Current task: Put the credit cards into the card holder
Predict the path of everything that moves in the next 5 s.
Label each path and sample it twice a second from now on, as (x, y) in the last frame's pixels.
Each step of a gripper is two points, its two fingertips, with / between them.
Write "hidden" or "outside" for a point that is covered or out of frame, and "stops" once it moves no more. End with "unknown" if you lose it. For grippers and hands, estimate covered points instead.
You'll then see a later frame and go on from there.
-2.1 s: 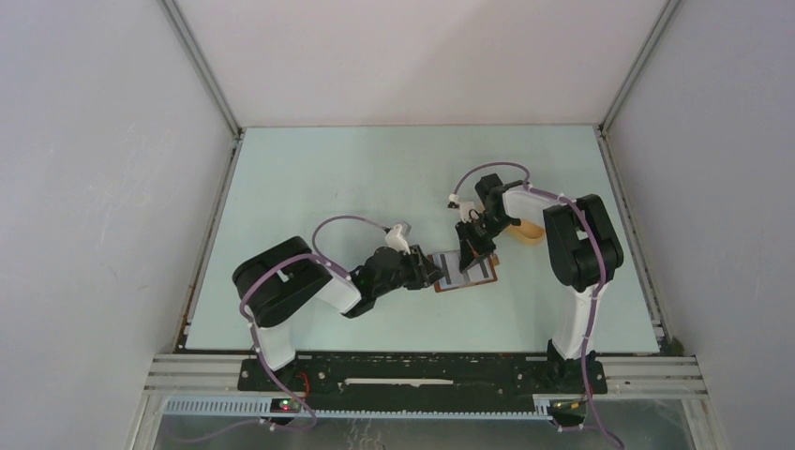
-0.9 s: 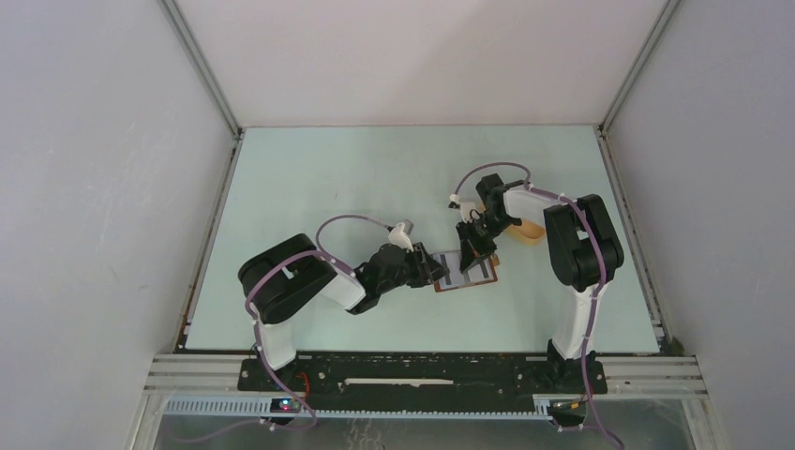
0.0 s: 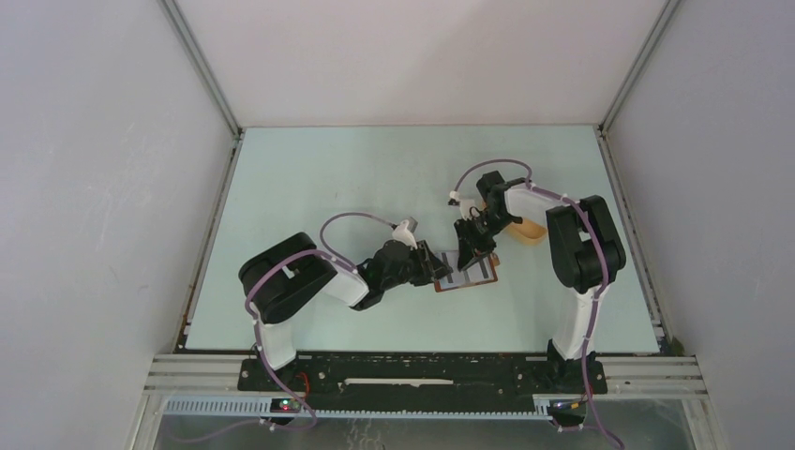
robot's left gripper: (445, 270)/(451, 269) (451, 267)/(457, 266) (463, 262)/(472, 261) (475, 262)/(487, 263) (440, 213)/(458, 225) (369, 214)/(401, 226) (371, 224)/(401, 235) (388, 224)/(415, 233) (423, 202)/(445, 205) (457, 189)/(475, 186) (477, 200)/(488, 198)
robot's right gripper: (460, 268)/(463, 267) (471, 242)/(474, 241) (489, 231)/(493, 227) (499, 227)/(506, 218) (498, 212)/(515, 196) (514, 203)/(527, 199) (514, 209)/(522, 209) (511, 214)/(520, 217) (510, 211)/(523, 219) (506, 203)/(519, 212) (502, 200)/(515, 208)

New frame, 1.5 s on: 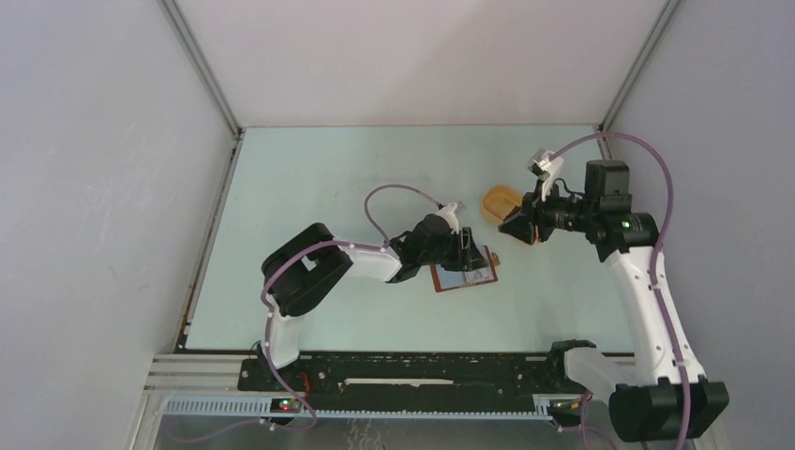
robot's left gripper: (475, 262)/(486, 263) (440, 213)/(458, 225) (369, 214)/(401, 226) (371, 224)/(401, 235) (388, 224)/(415, 233) (423, 202)/(445, 205) (457, 189)/(475, 186) (477, 200)/(488, 198) (482, 208)/(489, 207) (477, 209)/(482, 208) (470, 215)/(473, 215)
robot's right gripper: (499, 227)/(506, 218) (498, 212)/(515, 196) (514, 203)/(527, 199) (514, 209)/(522, 209) (511, 214)/(520, 217) (510, 211)/(523, 219) (506, 203)/(518, 212) (502, 200)/(515, 208) (496, 198)/(509, 205) (490, 199)/(501, 206) (481, 202)/(491, 209)

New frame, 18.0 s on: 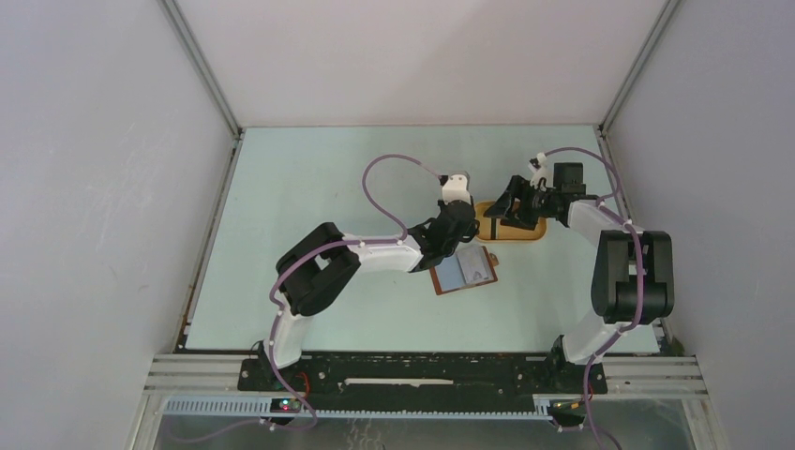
robot's right gripper: (486, 213)/(501, 221) (485, 214)/(499, 222) (483, 215)/(497, 222) (488, 215)/(503, 221) (485, 218)/(499, 225) (482, 218)/(493, 226) (482, 212)/(490, 221) (491, 211)/(501, 215) (494, 217)/(514, 215) (496, 230)/(520, 228) (492, 234)/(509, 232)

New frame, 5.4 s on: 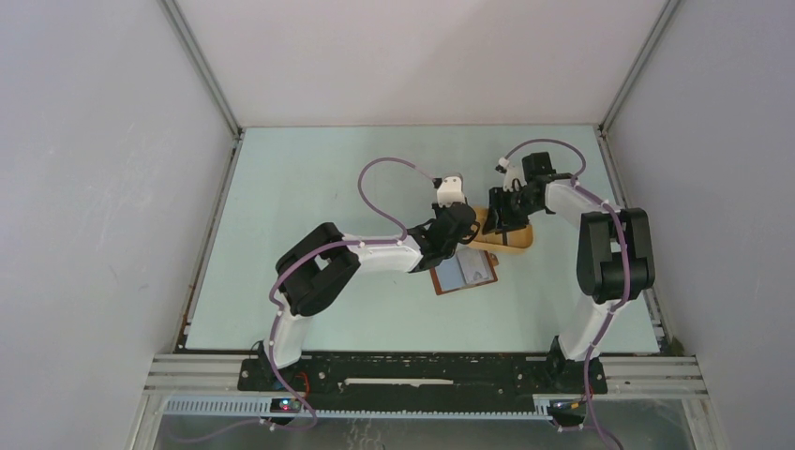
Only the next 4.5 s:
orange oval tray: (498, 229) (499, 226) (488, 212) (486, 220) (484, 220) (484, 221) (484, 222) stops
gold credit card with black stripe: (498, 232) (501, 230) (493, 217) (489, 222) stops
robot's left gripper: (464, 213)/(464, 213) (462, 211)/(462, 211) (453, 197)/(453, 197) (447, 209)/(454, 208) (448, 182)/(468, 197) (459, 178)/(466, 202) (457, 197)/(463, 218) (459, 194)/(464, 211) (455, 205)/(456, 210) (457, 204)/(457, 204)
robot's right gripper: (485, 232)/(496, 231) (491, 217)/(499, 217) (494, 217)/(503, 215) (498, 214)/(507, 211) (499, 210)/(508, 204) (495, 205)/(506, 196) (498, 210)/(508, 203) (501, 211)/(510, 205) stops

